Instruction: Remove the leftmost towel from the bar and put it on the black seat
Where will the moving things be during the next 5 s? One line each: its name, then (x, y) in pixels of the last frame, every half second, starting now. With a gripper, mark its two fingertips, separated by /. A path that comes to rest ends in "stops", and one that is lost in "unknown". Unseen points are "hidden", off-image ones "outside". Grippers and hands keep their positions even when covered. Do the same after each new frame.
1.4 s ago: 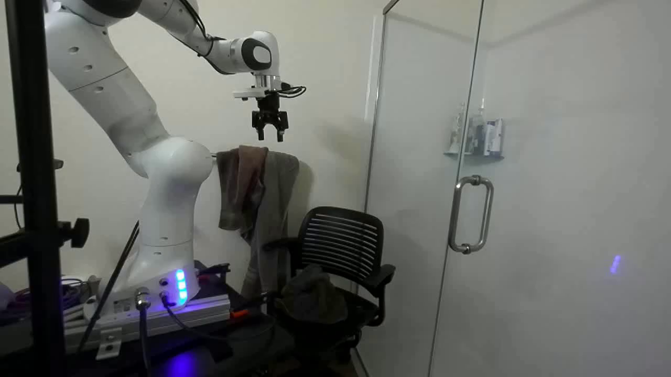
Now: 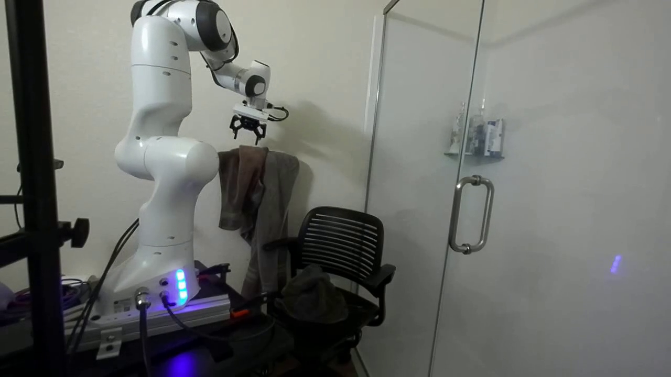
brown and grey hand towel: (241, 186) (241, 186) (241, 186) (241, 186) (246, 178) (253, 168) (259, 158) (284, 159) (312, 161) (292, 196) (302, 236)
black robot gripper: (235, 139)/(256, 145) (233, 145)/(254, 151) (235, 151)/(255, 155) (237, 156)/(256, 159) (247, 146)/(260, 148) (257, 132)/(266, 133) (268, 118)/(272, 118) (289, 112)/(292, 112) (312, 107)/(315, 107) (301, 151)/(304, 152) (296, 181)/(298, 182)

